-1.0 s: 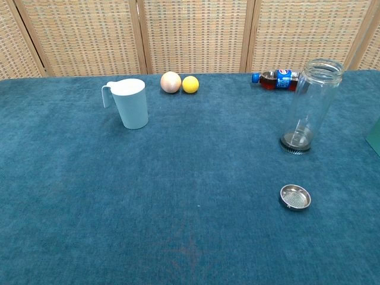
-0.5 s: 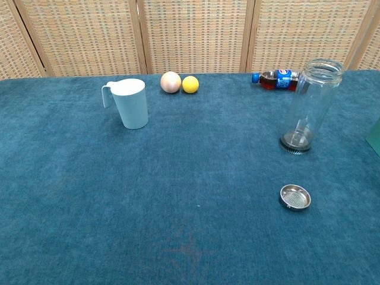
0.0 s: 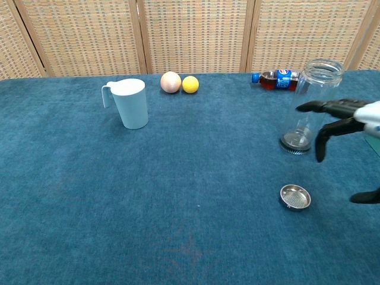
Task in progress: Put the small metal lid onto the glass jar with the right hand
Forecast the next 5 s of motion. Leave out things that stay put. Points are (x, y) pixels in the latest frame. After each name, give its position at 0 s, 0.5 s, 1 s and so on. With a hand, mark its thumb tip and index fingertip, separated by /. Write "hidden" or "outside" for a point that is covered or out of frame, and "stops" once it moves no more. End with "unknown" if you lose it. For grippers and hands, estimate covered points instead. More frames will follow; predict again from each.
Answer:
small round metal strainer lid: (295, 197) (295, 197) (295, 197) (295, 197) (294, 198) (289, 179) (299, 90) (321, 41) (324, 52) (328, 58) (325, 69)
white and black robot hand: (351, 199)/(320, 160) (299, 191)/(281, 167) (294, 196)/(283, 180) (296, 200)/(288, 189) (294, 198)/(290, 191) (290, 175)/(288, 170) (302, 80)/(301, 76) (322, 30)/(322, 26) (325, 41)/(326, 38) (331, 48)/(327, 38) (338, 56)/(314, 14)

